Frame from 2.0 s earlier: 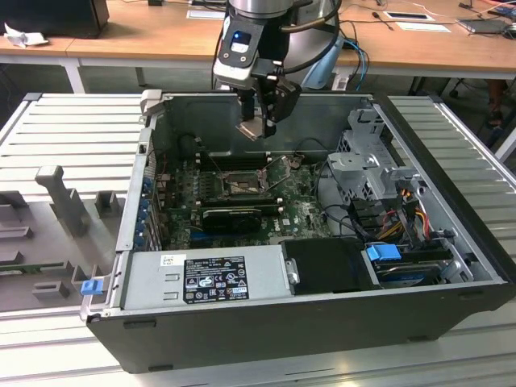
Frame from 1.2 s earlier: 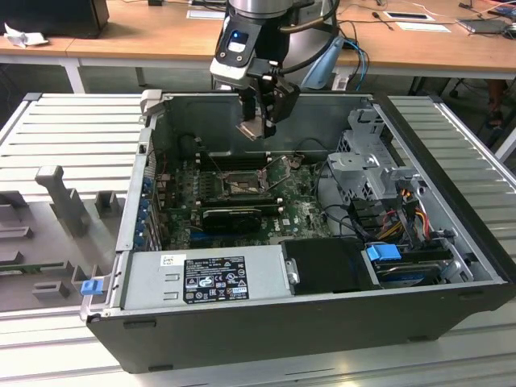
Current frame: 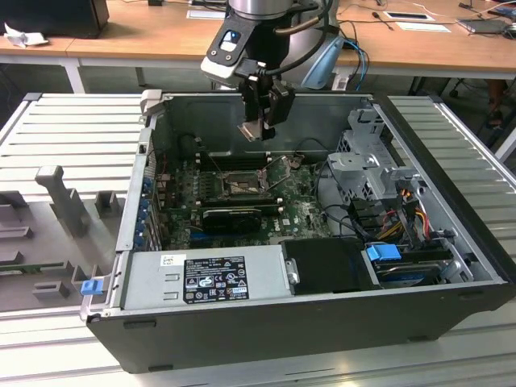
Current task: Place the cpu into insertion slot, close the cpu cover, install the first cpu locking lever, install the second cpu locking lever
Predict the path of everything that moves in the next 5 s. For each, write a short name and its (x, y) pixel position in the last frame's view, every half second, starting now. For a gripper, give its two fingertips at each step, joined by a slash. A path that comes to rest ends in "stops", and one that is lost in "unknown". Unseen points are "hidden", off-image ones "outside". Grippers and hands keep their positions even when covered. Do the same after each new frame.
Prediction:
silver cpu chip: (255, 130) (255, 131) (255, 133) (256, 135) (256, 135) (257, 136) (257, 138) (257, 139) stops
gripper: (266, 139)/(253, 124) (266, 140)/(254, 124) (265, 142)/(254, 126) (265, 144)/(255, 128) (264, 145)/(257, 129) (262, 146)/(259, 130) (262, 149)/(259, 132) stops

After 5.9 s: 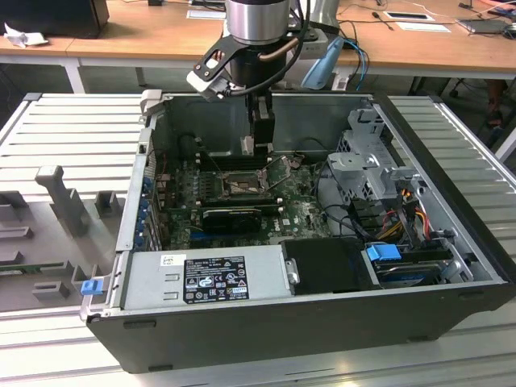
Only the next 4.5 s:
silver cpu chip: (256, 145) (255, 147) (255, 149) (255, 151) (255, 154) (254, 156) (254, 159) (253, 160) stops
gripper: (260, 155)/(257, 139) (260, 160)/(257, 143) (259, 161)/(257, 144) (259, 162)/(256, 145) (259, 163)/(256, 146) (259, 167)/(256, 150) (258, 169)/(256, 152) (258, 170)/(256, 153) stops

